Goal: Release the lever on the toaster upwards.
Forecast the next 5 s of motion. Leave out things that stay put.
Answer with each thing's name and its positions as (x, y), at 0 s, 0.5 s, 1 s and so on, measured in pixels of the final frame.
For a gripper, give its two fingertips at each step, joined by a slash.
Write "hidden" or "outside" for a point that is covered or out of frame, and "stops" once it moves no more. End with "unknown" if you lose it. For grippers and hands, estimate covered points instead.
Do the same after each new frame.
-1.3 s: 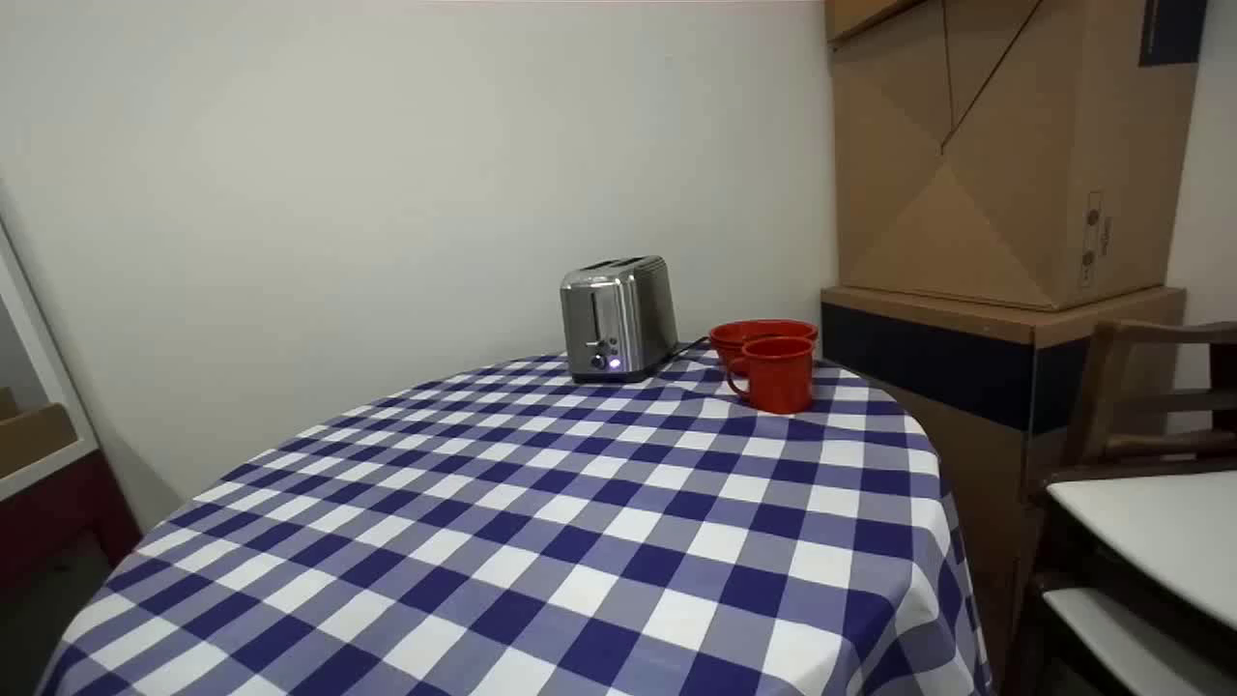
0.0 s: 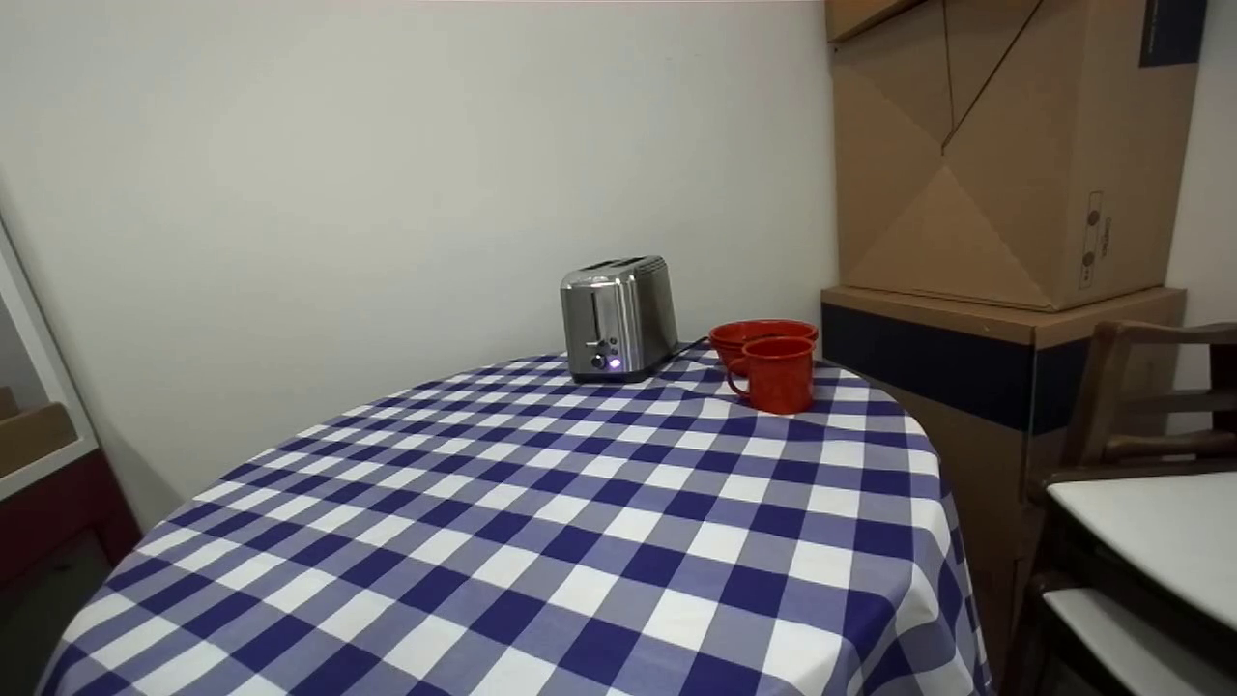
gripper: outside outside/(265, 13) (497, 154)/(420, 174) (576, 256)/(508, 267) (619, 329)/(560, 336) (638, 351)/(586, 357) (650, 367)/(599, 372) (660, 362)/(611, 368) stops

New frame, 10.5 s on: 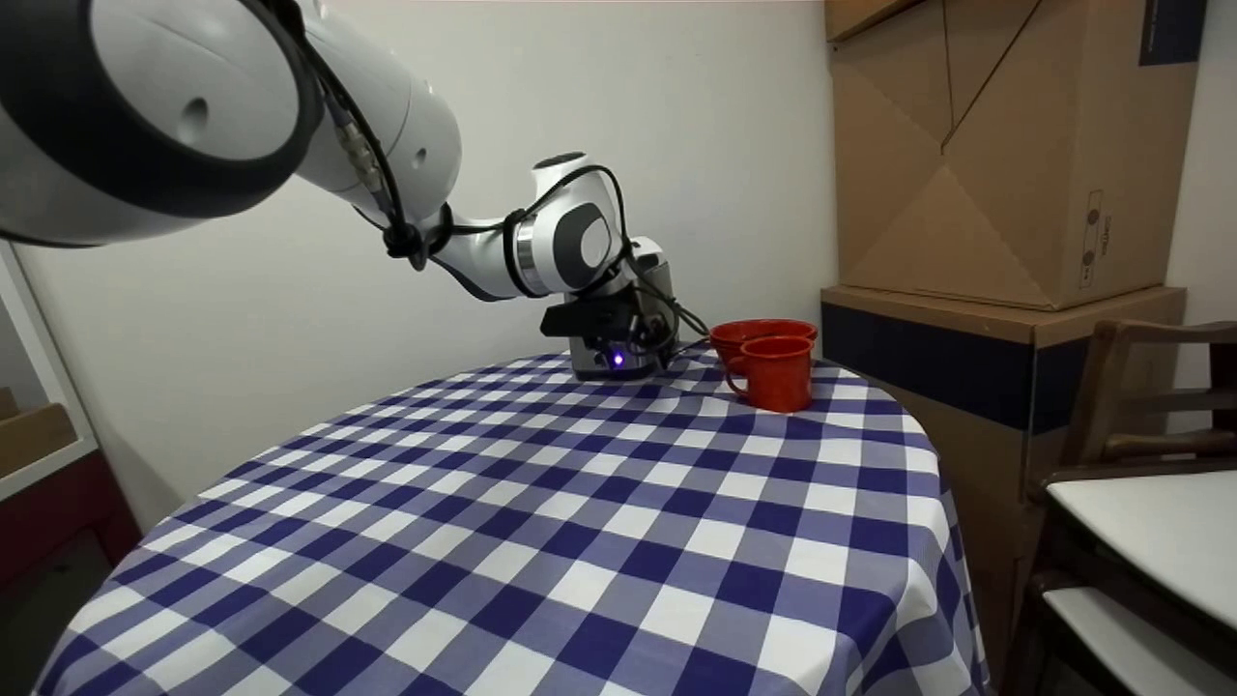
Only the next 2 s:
black toaster lever: (599, 342) (599, 342) hidden (591, 302) (591, 302)
gripper: (662, 371)/(615, 369) (665, 365)/(618, 363) (653, 380)/(606, 376) (615, 348)/(567, 343) (597, 289)/(549, 288)

